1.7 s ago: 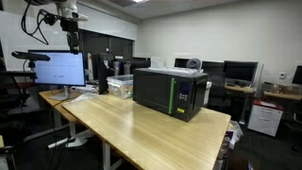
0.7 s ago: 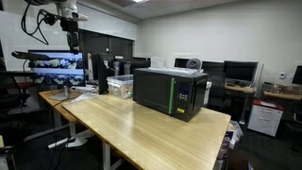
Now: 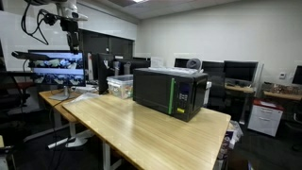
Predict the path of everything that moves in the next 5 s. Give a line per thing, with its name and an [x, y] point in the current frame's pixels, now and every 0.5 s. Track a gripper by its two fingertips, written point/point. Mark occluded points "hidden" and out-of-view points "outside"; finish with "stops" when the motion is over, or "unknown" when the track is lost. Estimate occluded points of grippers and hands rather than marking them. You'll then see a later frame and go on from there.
gripper: [76, 54]/[73, 54] [76, 54]/[73, 54] [76, 54]/[73, 54] [76, 54]/[73, 54] [76, 54]/[73, 54] [76, 54]/[73, 54] [76, 54]/[73, 54] [76, 54]/[73, 54] [79, 58]/[77, 57] [82, 64]/[82, 64] [89, 74]/[89, 73]

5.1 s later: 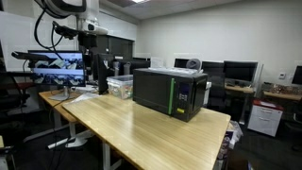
gripper: [89, 75]/[90, 75] [96, 75]/[98, 73] [97, 73]/[98, 71] [97, 73]/[98, 71] [98, 79]/[100, 76] [108, 88]/[110, 87] [122, 94]/[122, 92] [144, 89]/[138, 88] [148, 87]/[139, 86] [148, 87]/[138, 85] [158, 94]/[144, 91]

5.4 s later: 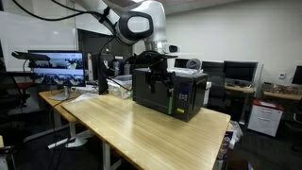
gripper: [169, 97]/[154, 94] [176, 89]/[160, 87] [179, 87]/[164, 86] [182, 85]/[167, 84] [176, 82]/[162, 80] [174, 86]/[163, 84] [173, 86]/[171, 86] [173, 86]/[171, 86] [168, 86]/[165, 86] [162, 85]/[160, 85] [156, 84]/[153, 84]

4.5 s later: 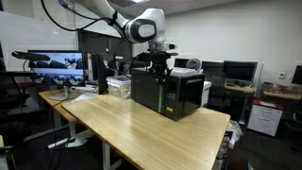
gripper: [163, 85]/[160, 85] [156, 84]/[154, 84] [147, 83]/[144, 83] [145, 83]/[142, 83] [141, 89]/[138, 88] [143, 92]/[140, 91] [148, 92]/[145, 91] [157, 90]/[154, 89] [157, 88]/[154, 88] [158, 89]/[155, 88] [165, 91]/[162, 90]

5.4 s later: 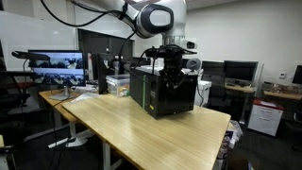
gripper: [173, 94]/[170, 93] [158, 87]/[155, 87] [144, 82]/[141, 82] [147, 86]/[144, 85] [153, 87]/[150, 87] [158, 84]/[156, 84] [158, 85]/[156, 85] [164, 86]/[161, 86] [167, 89]/[164, 89] [149, 87]/[146, 87] [138, 83]/[135, 83]

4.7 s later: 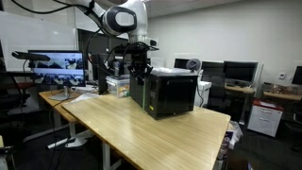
gripper: [143, 85]/[140, 85] [137, 83]/[135, 82] [141, 83]/[139, 82] [149, 80]/[138, 80] [146, 79]/[133, 78] [146, 79]/[138, 79] [146, 79]/[144, 79] [146, 79]/[144, 79] [146, 79]/[143, 79] [134, 79]/[132, 79] [128, 78]/[120, 78]

